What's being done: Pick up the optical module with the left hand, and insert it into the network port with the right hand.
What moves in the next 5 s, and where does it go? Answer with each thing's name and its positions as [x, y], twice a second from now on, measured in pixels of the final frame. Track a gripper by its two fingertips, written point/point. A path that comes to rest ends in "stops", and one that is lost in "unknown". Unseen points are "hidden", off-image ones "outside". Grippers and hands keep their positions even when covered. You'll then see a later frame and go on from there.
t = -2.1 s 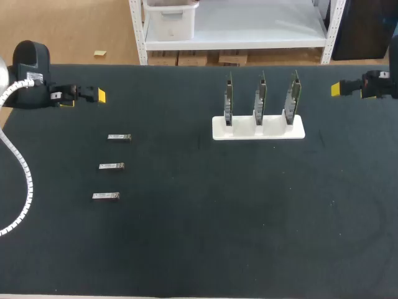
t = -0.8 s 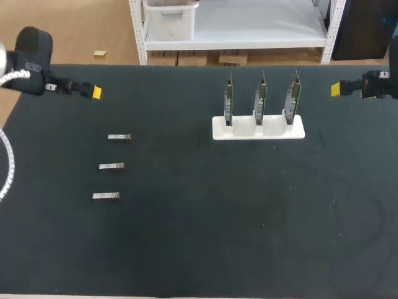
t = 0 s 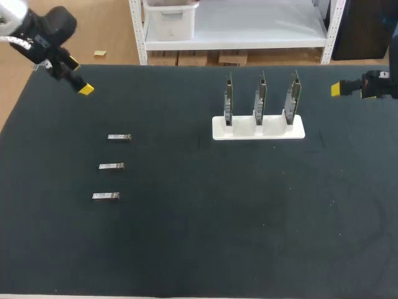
silver optical module: [119, 137] [119, 137] [119, 137] [119, 137] [119, 137] [119, 137] [119, 137] [120, 136] [117, 122] [111, 100] [105, 52]
robot's left gripper: [76, 69]/[88, 91] [92, 86]/[93, 110] [99, 102]/[97, 126] [105, 112]/[102, 137] [111, 121]/[108, 147] [110, 126]/[109, 151] [111, 126]/[110, 151] [112, 134]/[111, 146] [112, 137]/[112, 140] [104, 106]/[105, 109] [100, 59]/[103, 60]

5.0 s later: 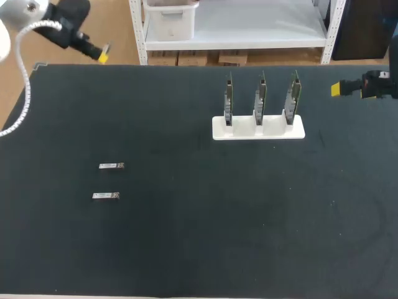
silver optical module: [105, 52] [129, 24] [164, 24] [195, 26] [219, 29] [229, 37] [231, 49] [232, 54] [233, 58] stops
robot's left gripper: [100, 59]/[103, 60] [126, 35]/[128, 37] [162, 33]/[163, 36] [196, 38]/[197, 41] [220, 41]/[220, 44] [229, 48]/[230, 50] [231, 59]/[231, 61] [233, 65]/[233, 68] [233, 68]/[233, 71] stops
robot's right gripper: [335, 94]/[362, 96] [335, 94]/[362, 96] [335, 94]/[362, 96] [335, 94]/[362, 96] [335, 94]/[362, 96] [335, 94]/[362, 96] [335, 94]/[362, 96] [335, 94]/[362, 96] [335, 94]/[362, 96] [335, 94]/[362, 96] [337, 77]/[363, 71]

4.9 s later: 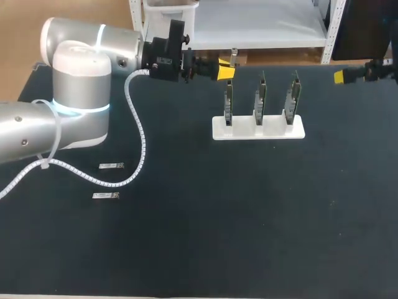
robot's right gripper: [338, 81]/[365, 78] [318, 56]/[340, 42] [284, 55]/[294, 35] [270, 60]/[267, 41] [262, 58]/[255, 41] [256, 63]/[251, 44] [246, 65]/[243, 45] [240, 64]/[235, 44] [234, 64]/[231, 45] [233, 64]/[230, 46] [232, 56]/[231, 52]

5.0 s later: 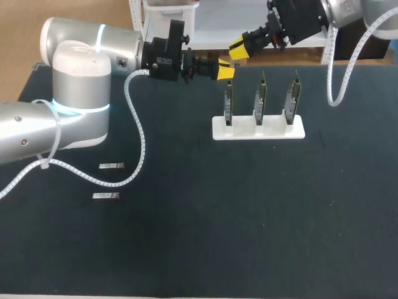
silver optical module: [233, 61] [234, 62] [236, 60] [236, 62] [239, 64] [241, 65] [241, 64] [240, 64] stops
robot's left gripper: [233, 70]/[233, 72] [233, 69]/[233, 74] [227, 65]/[230, 82] [218, 75]/[221, 93] [214, 80]/[218, 99] [213, 82]/[215, 102] [214, 85]/[216, 105] [214, 88]/[215, 108] [214, 90]/[214, 110] stops
robot's right gripper: [232, 56]/[231, 52] [233, 55]/[232, 52] [235, 54]/[235, 51] [236, 55]/[236, 52] [239, 58]/[239, 54] [242, 58]/[242, 55] [241, 58]/[241, 55] [241, 58]/[241, 55] [239, 58]/[239, 55] stops

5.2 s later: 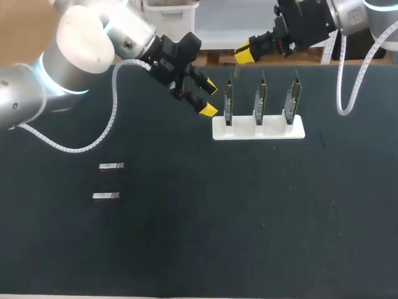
silver optical module: [238, 65] [234, 65] [232, 67] [231, 69] [230, 71] [229, 70] [229, 72] [229, 75] [229, 78] [229, 83] [229, 86]
robot's right gripper: [237, 59]/[237, 56] [235, 59]/[235, 56] [231, 61]/[230, 58] [230, 63]/[230, 60] [229, 66]/[229, 62] [228, 64]/[228, 61] [228, 67]/[228, 64] [228, 70]/[228, 67] [229, 71]/[228, 68] [228, 76]/[228, 62] [236, 75]/[233, 56]

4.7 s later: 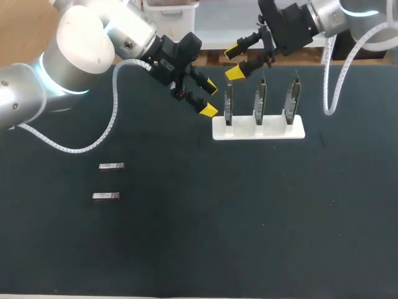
robot's right gripper: [228, 76]/[227, 57] [241, 74]/[237, 55] [238, 71]/[236, 62] [232, 71]/[232, 71] [229, 72]/[229, 72] [227, 74]/[227, 74] [228, 76]/[228, 76] [227, 77]/[227, 77] [226, 68]/[226, 68] [251, 56]/[251, 56] [274, 65]/[274, 65]

